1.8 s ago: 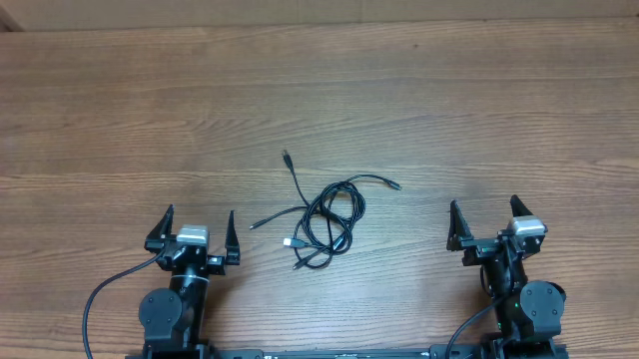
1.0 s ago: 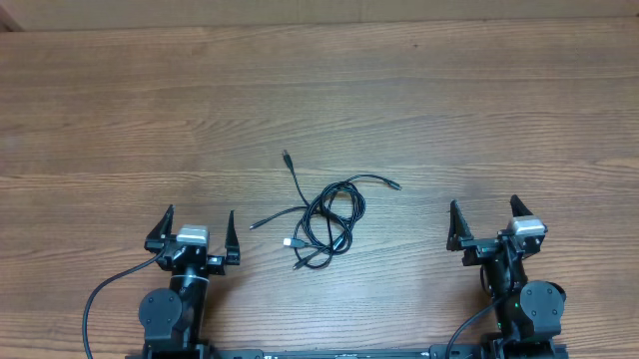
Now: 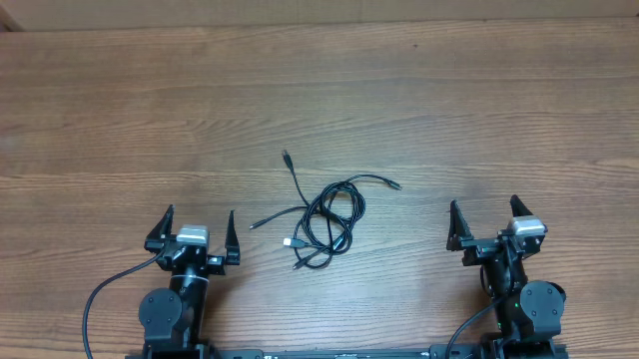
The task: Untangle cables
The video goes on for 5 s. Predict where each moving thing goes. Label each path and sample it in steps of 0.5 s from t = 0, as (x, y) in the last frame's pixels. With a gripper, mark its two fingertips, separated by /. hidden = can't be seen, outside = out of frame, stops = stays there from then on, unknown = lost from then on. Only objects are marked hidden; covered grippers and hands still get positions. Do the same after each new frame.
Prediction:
robot's left gripper: (175, 208)/(230, 213) (175, 208)/(230, 213) (175, 208)/(230, 213) (176, 208)/(230, 213) (176, 222)/(230, 227) (194, 213)/(246, 226) (222, 195)/(266, 218) (277, 185)/(310, 217) (288, 186)/(319, 215) (299, 191)/(321, 213) (302, 196)/(322, 216)

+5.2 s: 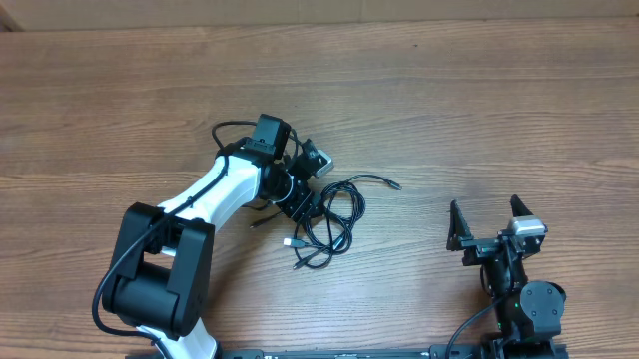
tangled black cables: (326, 217) (326, 217) (326, 217) (327, 217) (327, 217) (327, 217) (327, 220) (323, 170) (323, 179) (340, 193) (341, 190)
robot's left gripper: (304, 195)/(322, 213) (306, 198)/(323, 215) (308, 199)/(322, 213) (310, 200)/(320, 210) (311, 201)/(320, 210) (316, 205)/(316, 205) (316, 207)/(316, 207) (321, 152)/(321, 152) (322, 150)/(322, 150) (342, 169)/(343, 169) (346, 169)/(346, 169)
robot's right gripper: (457, 203)/(511, 198) (457, 203)/(511, 198) (457, 203)/(511, 198) (457, 203)/(511, 198) (457, 203)/(511, 198) (457, 203)/(511, 198) (457, 203)/(511, 198) (457, 203)/(511, 198) (457, 203)/(511, 198) (451, 203)/(500, 198) (439, 216)/(472, 209)

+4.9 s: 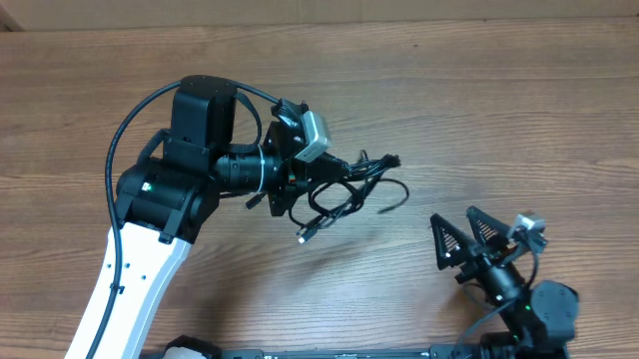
tangled black cables: (340, 189) (344, 193) (377, 205) (392, 213) (400, 214) (407, 214) (411, 214) (411, 220) (389, 210) (326, 187) (326, 187)
robot's left gripper: (346, 169)/(346, 169) (350, 173)/(350, 173) (390, 182)/(390, 183) (409, 197)/(409, 197) (416, 198)/(416, 199) (422, 207)/(422, 207) (430, 214)/(430, 215) (409, 186)/(409, 186) (359, 170)/(360, 170) (356, 168)/(356, 168) (328, 161)/(339, 169)
robot's right gripper: (436, 216)/(469, 209) (432, 220)/(456, 189) (438, 216)/(445, 201) (443, 204)/(445, 204) stops

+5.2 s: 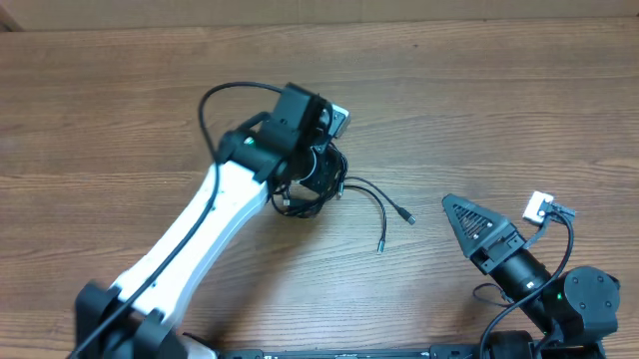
tangled black cables: (326, 187) (326, 187) (326, 187) (326, 187) (326, 187) (329, 187) (333, 187) (356, 185) (377, 186) (399, 187) (419, 190)
robot's left gripper: (318, 163)/(334, 171) (302, 166)/(343, 176) (290, 169)/(330, 173) (303, 169)/(328, 170) (305, 167)/(327, 169) (313, 169)/(320, 169) (325, 167)/(326, 167) (354, 165)/(354, 165) (371, 147)/(371, 147) (411, 165)/(411, 165) (419, 170)/(419, 170)
robot's right gripper: (446, 198)/(452, 206) (450, 195)/(460, 207) (451, 194)/(464, 205) (452, 194)/(465, 205) (452, 194)/(465, 205) (452, 194)/(465, 205) (452, 193)/(466, 205) (453, 192)/(467, 202) (450, 194)/(464, 199) (441, 203)/(459, 199) (441, 205)/(456, 200)

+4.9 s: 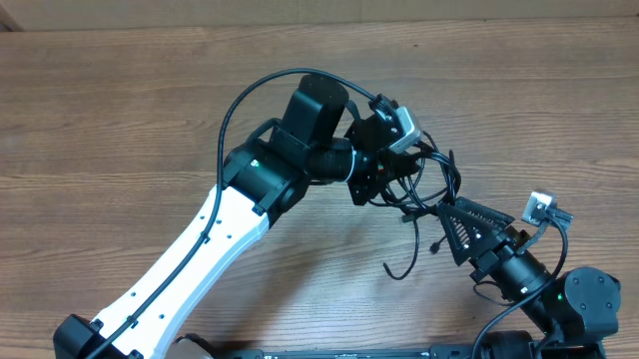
tangled black cables: (415, 187) (426, 195) (418, 189) (410, 188) (412, 209) (414, 229) (412, 248) (407, 261) (406, 237) (401, 218) (407, 236)
robot's left gripper: (417, 167)/(417, 167) (428, 175)/(428, 176) (407, 161)/(408, 162) (401, 165)/(402, 165) (408, 185)/(408, 185) (419, 223)/(419, 223) (422, 248)/(422, 249) (426, 269)/(426, 270) (432, 234)/(432, 234) (415, 209)/(415, 209) (427, 231)/(427, 231)
robot's right gripper: (441, 205)/(456, 200) (447, 203)/(450, 202) (449, 202)/(453, 202) (445, 202)/(462, 200) (447, 201)/(465, 200) (451, 200)/(471, 203) (451, 200)/(471, 203) (450, 202)/(471, 207) (457, 200)/(479, 207) (456, 202)/(479, 207) (451, 202)/(474, 205)

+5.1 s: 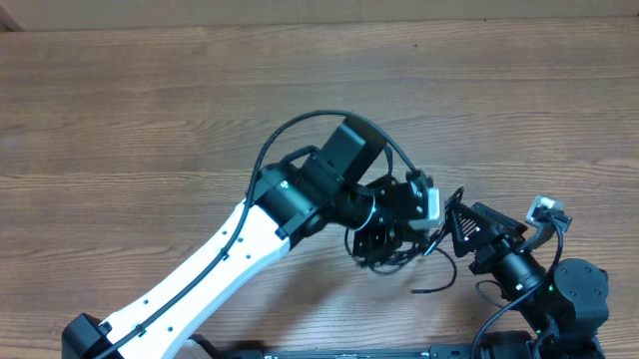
tangled black cables: (408, 239) (407, 260) (392, 274) (381, 277) (387, 255) (406, 192) (419, 161) (446, 167) (463, 176) (460, 181) (442, 174)
robot's left gripper: (424, 241)/(424, 242) (433, 271)/(433, 271) (415, 292)/(415, 293) (398, 303)/(398, 303) (402, 274)/(402, 274) (407, 186)/(407, 186) (423, 153)/(423, 154) (454, 174)/(454, 175) (460, 202)/(460, 203) (436, 194)/(436, 194) (391, 155)/(391, 155)
robot's right gripper: (451, 202)/(474, 205) (447, 205)/(470, 207) (441, 213)/(464, 215) (437, 217)/(460, 218) (447, 208)/(474, 214) (448, 201)/(475, 202) (444, 203)/(469, 203) (447, 201)/(469, 205) (454, 201)/(478, 211) (462, 202)/(488, 217) (467, 202)/(494, 219)

